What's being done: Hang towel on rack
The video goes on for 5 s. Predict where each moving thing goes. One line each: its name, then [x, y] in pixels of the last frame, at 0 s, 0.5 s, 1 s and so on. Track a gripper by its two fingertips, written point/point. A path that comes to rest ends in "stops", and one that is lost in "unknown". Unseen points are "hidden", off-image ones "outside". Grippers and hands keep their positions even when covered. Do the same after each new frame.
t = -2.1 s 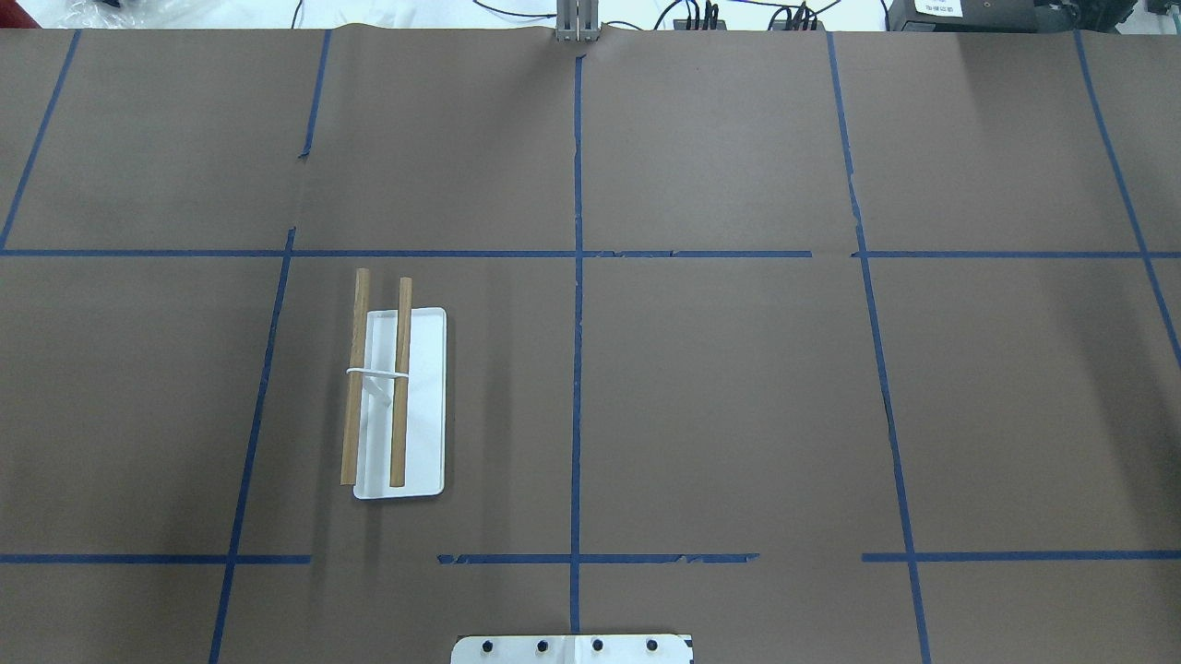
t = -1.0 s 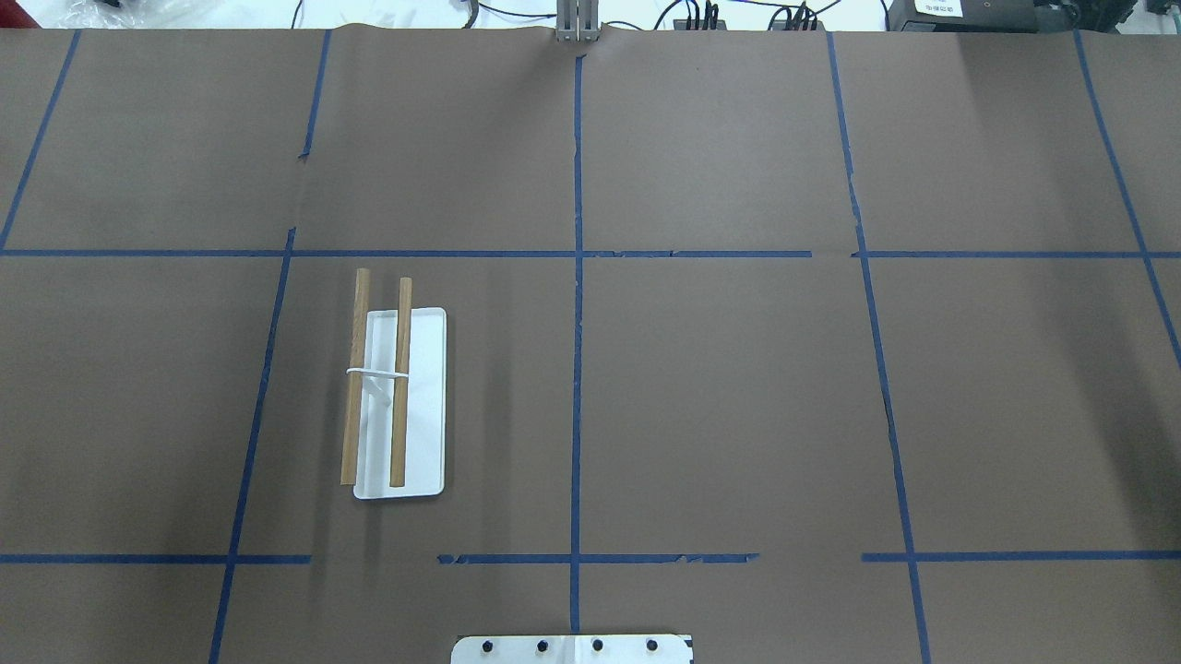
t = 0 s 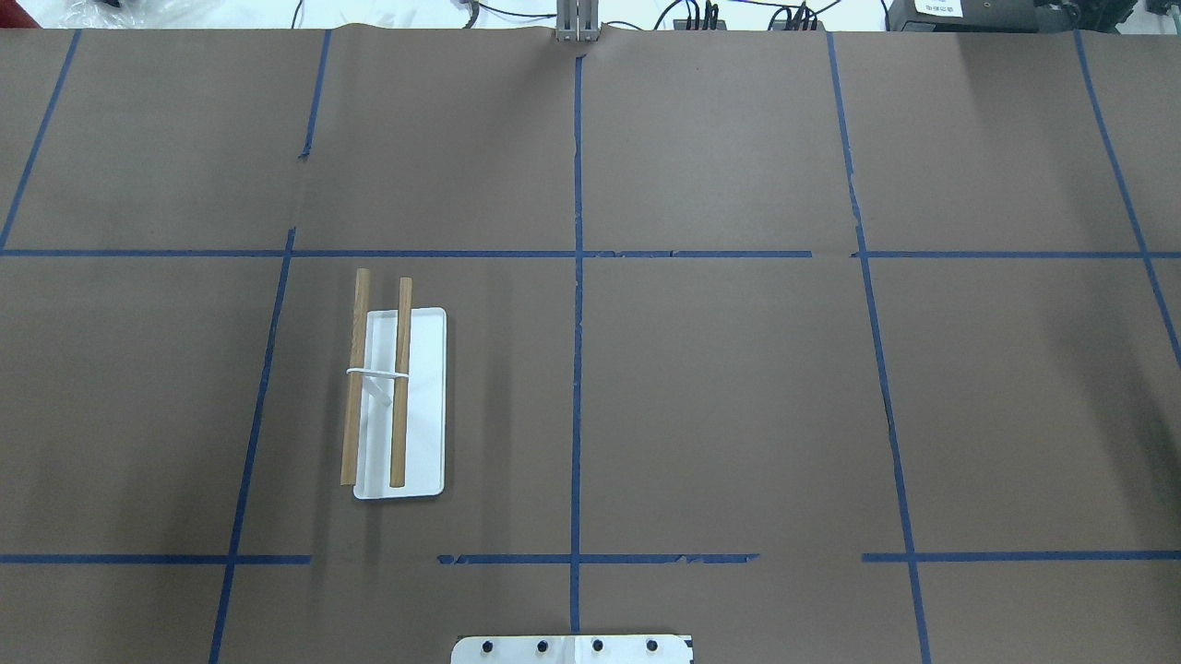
purple towel: hidden hidden hidden hidden hidden hidden hidden hidden [1126, 280] [1022, 263] [815, 301]
robot's left gripper: outside outside outside outside outside outside outside outside outside outside [82, 109]/[153, 74]
robot's right gripper: outside outside outside outside outside outside outside outside outside [1106, 200]/[1107, 200] [871, 240]/[873, 241]

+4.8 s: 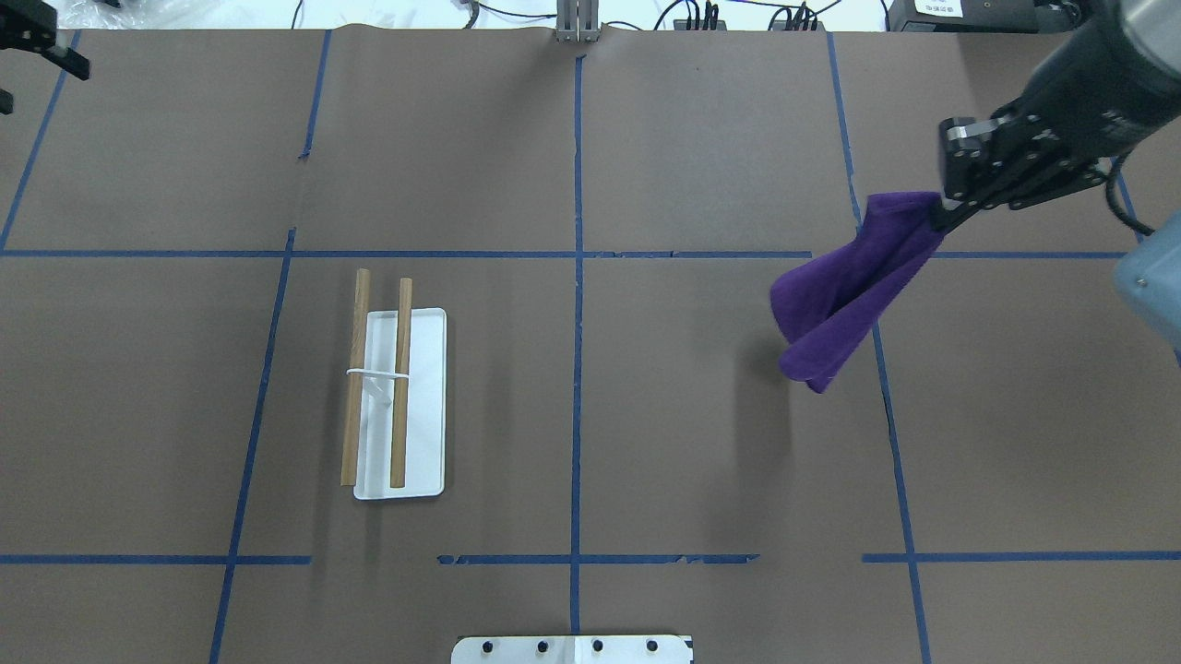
purple towel: [851, 286] [736, 336] [651, 344] [618, 351] [607, 352] [617, 353] [609, 355] [615, 357] [552, 351] [486, 353] [430, 352]
robot's left gripper: [20, 106]/[91, 76] [215, 151]/[281, 97] [368, 225]/[428, 147] [479, 259]/[537, 174] [546, 279]/[599, 202] [573, 300]/[617, 239] [595, 290]/[615, 264] [606, 278]/[608, 276] [568, 292]/[570, 290] [448, 297]/[449, 295] [326, 277]/[327, 275]
robot's right gripper: [931, 224]/[933, 224] [770, 272]/[772, 273] [675, 282]/[676, 282] [640, 292]/[642, 292] [636, 294]/[638, 295] [635, 294]/[637, 295] [636, 294]/[637, 294] [637, 294]/[650, 296] [704, 280]/[784, 299] [818, 251]/[904, 276] [836, 248]/[921, 272]

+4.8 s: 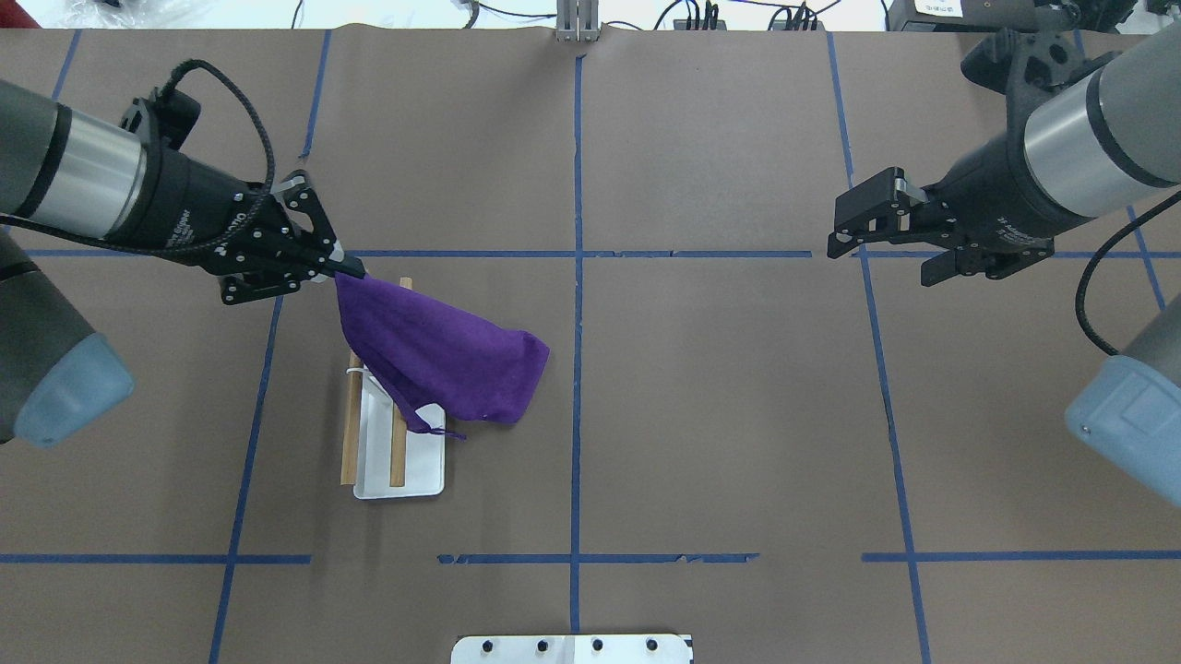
purple towel: [441, 354] [406, 347] [370, 341] [360, 338] [402, 343] stops
robot's left gripper: [363, 277]/[364, 275] [245, 284]/[246, 283] [190, 306]/[191, 304] [185, 313]/[189, 310] [151, 333]/[194, 297] [94, 301]/[151, 278] outside outside outside outside outside
robot's right gripper: [834, 249]/[919, 273] [837, 247]/[922, 271] [841, 246]/[926, 270] [847, 240]/[932, 265] [858, 229]/[943, 256] [954, 223]/[1040, 234] [1138, 211]/outside outside outside outside outside

